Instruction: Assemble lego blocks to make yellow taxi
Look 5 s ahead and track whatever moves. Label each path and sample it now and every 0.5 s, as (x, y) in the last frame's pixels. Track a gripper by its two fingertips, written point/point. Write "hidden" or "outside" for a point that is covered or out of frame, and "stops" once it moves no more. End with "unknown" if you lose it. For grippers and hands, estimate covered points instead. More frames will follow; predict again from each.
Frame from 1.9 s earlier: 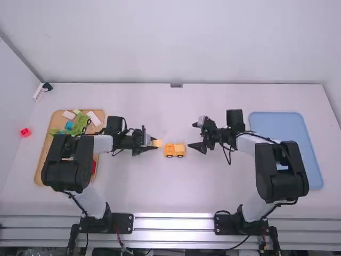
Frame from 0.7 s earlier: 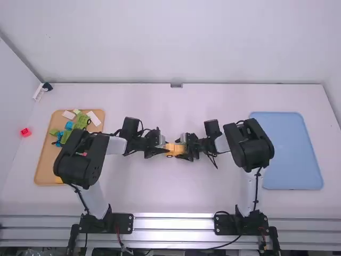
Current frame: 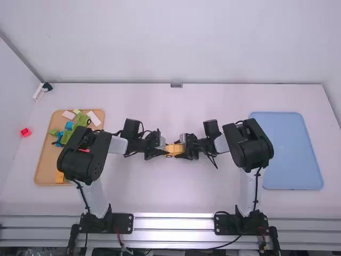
yellow lego car base: (174, 150) (174, 151) (174, 151) (174, 151) (175, 151) (175, 150) (176, 147) (178, 145) stops
small yellow lego block: (169, 148) (169, 149) (169, 149) (169, 149) (170, 149) (170, 147) (171, 144) (173, 141) stops
robot's left gripper: (168, 147)/(169, 152) (168, 146)/(169, 152) (168, 147)/(169, 152) (170, 142)/(170, 156) (172, 150)/(172, 150) (171, 147)/(171, 147) (132, 105)/(147, 122) (104, 109)/(127, 114) (50, 145)/(70, 127) (32, 171)/(43, 146) (31, 172)/(42, 148)
robot's right gripper: (175, 155)/(175, 144) (175, 156)/(175, 145) (175, 156)/(175, 145) (175, 156)/(175, 145) (175, 156)/(175, 145) (175, 155)/(175, 144) (178, 149)/(179, 138) (184, 153)/(185, 135) (182, 127)/(183, 105) (166, 123)/(168, 101) (145, 121)/(147, 96)

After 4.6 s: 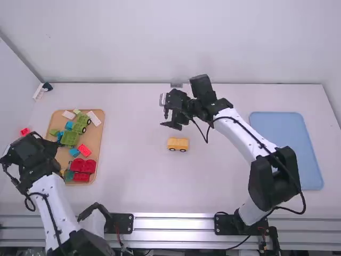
robot's left gripper: (31, 172)/(42, 147) (30, 172)/(42, 148) (34, 153)/(51, 131) (59, 131)/(80, 118) (40, 160)/(57, 141) (42, 174)/(65, 162) (42, 174)/(59, 168) (48, 174)/(63, 171) (52, 173)/(65, 171) stops
robot's right gripper: (162, 123)/(165, 100) (144, 122)/(146, 97) (146, 121)/(149, 96) (147, 120)/(151, 96) (150, 118)/(154, 94) (155, 114)/(160, 90) (157, 112)/(163, 89) (157, 110)/(164, 87) (157, 108)/(164, 85) (157, 109)/(164, 86) (157, 121)/(160, 97)

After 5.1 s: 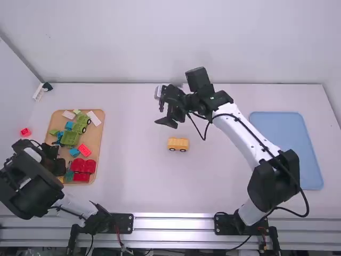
yellow lego roof block: (60, 176) (61, 176) (61, 176) (62, 176) (62, 176) (85, 166) (113, 154) (141, 142) (152, 144) stops
robot's left gripper: (54, 173)/(65, 172) (56, 178)/(68, 176) (58, 176)/(65, 175) (56, 175)/(66, 173) (61, 176)/(67, 175) (60, 156)/(67, 154) (115, 134)/(120, 136) (143, 137)/(144, 142) (151, 142)/(151, 148) (152, 133)/(152, 152) (144, 129)/(146, 149)
robot's right gripper: (156, 121)/(159, 97) (156, 122)/(158, 98) (155, 120)/(158, 96) (155, 121)/(158, 96) (155, 121)/(158, 97) (157, 120)/(160, 97) (167, 114)/(173, 91) (181, 115)/(186, 94) (187, 117)/(192, 97) (187, 115)/(192, 95) (187, 115)/(193, 94)

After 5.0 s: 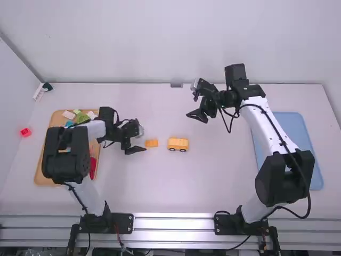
yellow lego roof block: (152, 143) (152, 143) (152, 143) (152, 143) (152, 143) (154, 141) (160, 134) (166, 134) (172, 138) (172, 138) (175, 143)
robot's left gripper: (144, 129)/(146, 149) (149, 132)/(151, 150) (150, 136)/(152, 151) (151, 139)/(152, 148) (152, 138)/(153, 148) (151, 141)/(152, 146) (159, 132)/(159, 138) (165, 132)/(165, 138) (171, 136)/(171, 142) (172, 135)/(172, 141) (176, 141)/(176, 147)
robot's right gripper: (187, 115)/(193, 94) (187, 119)/(193, 98) (184, 128)/(188, 107) (187, 127)/(192, 107) (187, 126)/(192, 107) (187, 126)/(194, 107) (188, 135)/(191, 114) (181, 150)/(185, 131) (179, 151)/(181, 133) (179, 149)/(179, 139) (176, 154)/(176, 143)

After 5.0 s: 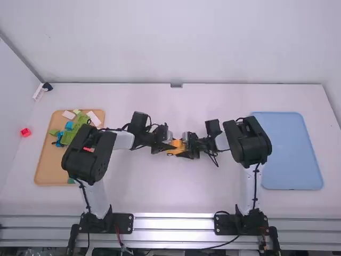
yellow lego car base: (175, 149) (175, 149) (176, 149) (176, 148) (176, 148) (208, 137) (240, 125) (271, 118) (280, 135) (277, 144) hidden
small yellow lego block: (171, 147) (171, 147) (171, 147) (172, 146) (172, 146) (203, 135) (235, 124) (266, 117) hidden hidden hidden
yellow lego roof block: (175, 143) (175, 145) (176, 145) (177, 144) (178, 144) (209, 134) (239, 123) (271, 116) (282, 134) hidden hidden
robot's left gripper: (176, 141)/(176, 147) (174, 143)/(175, 148) (175, 143)/(175, 148) (177, 143)/(177, 148) (177, 141)/(177, 147) (169, 129)/(169, 148) (130, 104)/(143, 119) (117, 108)/(135, 118) (113, 105)/(133, 111) (96, 102)/(120, 106) (95, 101)/(119, 106)
robot's right gripper: (176, 154)/(176, 143) (176, 154)/(176, 143) (176, 153)/(176, 143) (177, 153)/(176, 142) (177, 152)/(177, 142) (176, 153)/(176, 142) (202, 139)/(206, 130) (270, 121)/(283, 118) (267, 139)/(286, 141) (264, 123)/(289, 121) (234, 112)/(256, 104)

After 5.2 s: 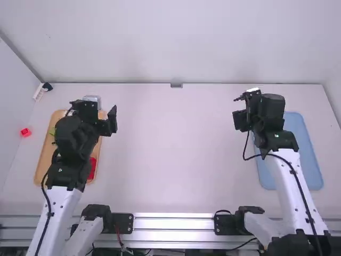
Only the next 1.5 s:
robot's left gripper: (92, 105)/(114, 107) (96, 125)/(108, 125) (105, 141)/(108, 141) (109, 146)/(109, 146)
robot's right gripper: (236, 112)/(256, 107) (244, 113)/(257, 112) (246, 133)/(249, 133) (243, 146)/(243, 146)

